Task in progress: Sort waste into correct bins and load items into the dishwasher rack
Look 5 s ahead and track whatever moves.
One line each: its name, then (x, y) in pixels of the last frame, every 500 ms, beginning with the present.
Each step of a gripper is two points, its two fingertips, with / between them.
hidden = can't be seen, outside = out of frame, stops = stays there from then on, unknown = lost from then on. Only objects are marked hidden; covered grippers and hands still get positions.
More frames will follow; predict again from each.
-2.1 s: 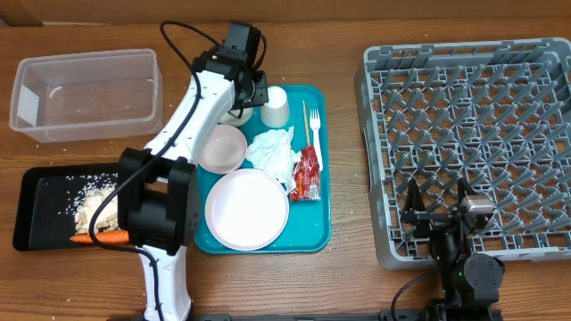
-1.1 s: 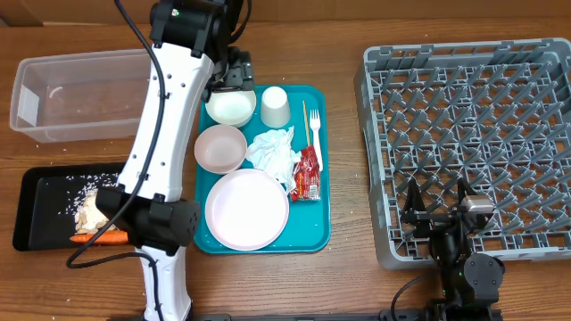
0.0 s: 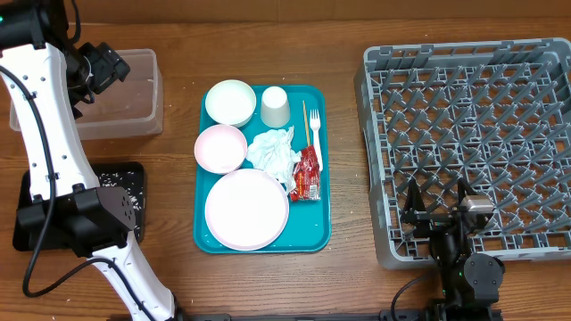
robot's left gripper: (83, 114)/(121, 80) (83, 114)/(122, 80) (83, 114)/(122, 80) (83, 114)/(122, 80) (83, 114)/(122, 80) (83, 114)/(122, 80) (83, 114)/(122, 80) (83, 114)/(122, 80) (139, 95)/(174, 68) (246, 121)/(292, 122) (272, 156)/(313, 170)
robot's right gripper: (413, 180)/(459, 180) (373, 221)/(405, 183) (388, 226)/(421, 182) (397, 132)/(432, 93) (276, 79)/(311, 63) (272, 105)/(310, 92) (358, 63)/(404, 59) (499, 86)/(551, 108) (511, 88)/(563, 113) stops

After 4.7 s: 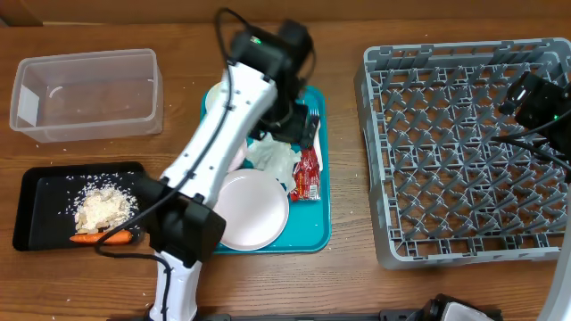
red snack wrapper: (306, 175) (306, 175) (303, 175) (303, 161) (302, 147) (204, 94) (138, 78) (126, 100) stops
crumpled white napkin: (277, 159) (277, 159) (277, 160) (278, 154) (279, 148) (186, 100) (120, 89) (107, 118) stops
robot's left gripper: (260, 137)/(305, 146) (269, 161)/(307, 175) (266, 159)/(296, 174) (277, 168)/(278, 168) (291, 134)/(291, 134) (211, 70)/(211, 70) (73, 80)/(92, 63) (81, 93)/(116, 62) (184, 101)/(221, 85) (267, 132)/(306, 140) (270, 146)/(297, 152)

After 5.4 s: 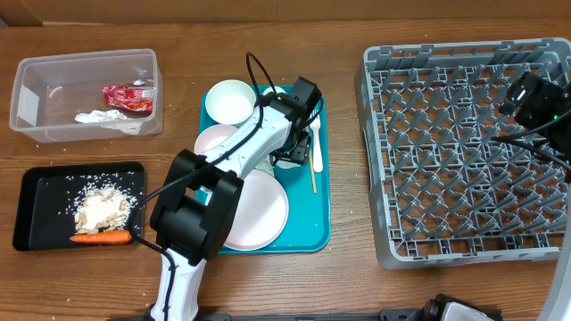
crumpled white napkin: (274, 150) (271, 157) hidden hidden (103, 106) (103, 106) (99, 103) stops
robot's left gripper: (267, 150)/(296, 155) (275, 161)/(275, 161) (241, 70)/(241, 70) (74, 78)/(110, 51) (98, 110)/(127, 75) (105, 118)/(140, 83) (67, 129)/(105, 92) stops
robot's right gripper: (511, 89)/(563, 113) (511, 89)/(563, 113) (511, 89)/(563, 113) (511, 89)/(563, 113) (511, 89)/(563, 113) (511, 89)/(563, 113) (511, 89)/(563, 113) (472, 58)/(505, 79) (282, 83)/(320, 79) (260, 95)/(300, 90) (261, 103)/(298, 97)

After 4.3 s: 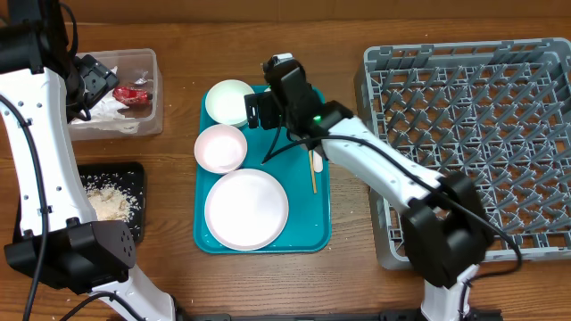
white cup: (275, 107) (276, 104) (278, 100) (279, 97) (371, 77) (469, 110) (528, 130) stops
robot's right gripper: (251, 102)/(291, 95) (263, 97)/(302, 93) (265, 103)/(292, 99) (274, 94)/(298, 91) (412, 51)/(440, 59) (548, 85)/outside (526, 81)/(562, 114) (367, 78)/(404, 86) (256, 149)/(286, 142) (255, 158)/(286, 152) (285, 132)/(315, 129)

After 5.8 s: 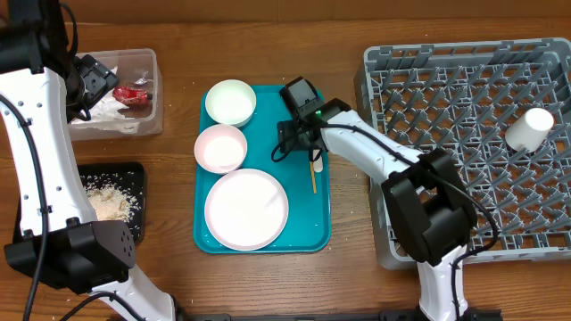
wooden chopstick: (310, 147) (304, 148) (299, 148) (327, 128) (391, 88) (382, 101) (346, 107) (286, 136) (276, 142) stops
robot's right gripper: (285, 141)/(314, 138) (286, 145)/(309, 142) (297, 149)/(298, 149) (305, 121)/(305, 121) (399, 82)/(399, 82) (377, 100)/(410, 101) (374, 90)/(413, 93) (357, 97)/(390, 101) (282, 125)/(314, 116) (262, 145)/(291, 135) (274, 144)/(282, 141)

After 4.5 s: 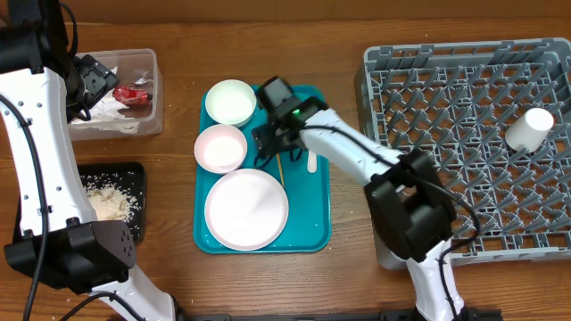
wooden chopstick: (276, 142) (276, 142) (294, 129) (355, 75) (394, 101) (387, 120) stops
robot's right gripper: (261, 147)/(290, 136) (276, 143)/(282, 141) (284, 134)/(285, 134) (375, 80)/(376, 80) (390, 100)/(398, 100) (380, 107)/(398, 108) (300, 102)/(325, 101) (297, 132)/(320, 133) (297, 138)/(319, 139) (303, 141)/(304, 141) (327, 116)/(327, 116)

